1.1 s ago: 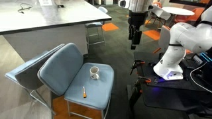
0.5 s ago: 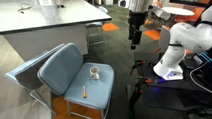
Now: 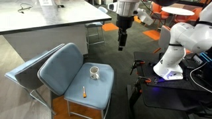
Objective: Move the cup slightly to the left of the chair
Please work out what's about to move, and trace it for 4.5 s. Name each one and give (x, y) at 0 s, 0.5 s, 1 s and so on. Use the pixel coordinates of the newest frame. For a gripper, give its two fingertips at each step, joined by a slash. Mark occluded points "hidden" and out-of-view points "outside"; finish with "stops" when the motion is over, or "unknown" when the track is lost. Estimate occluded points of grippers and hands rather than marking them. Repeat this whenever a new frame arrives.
white mug: (95, 73) (95, 73) (95, 73) (95, 73) (95, 73) (95, 73) (93, 73) (89, 74) (86, 76) (84, 78)
gripper: (119, 41)/(120, 50) (98, 54)/(95, 62) (92, 64)/(90, 72) (93, 67)/(90, 74) (94, 70)/(90, 77) (94, 73)/(93, 76) (92, 75)/(92, 75) (85, 75)/(85, 76) (82, 77)/(82, 78) (82, 77)/(80, 79)

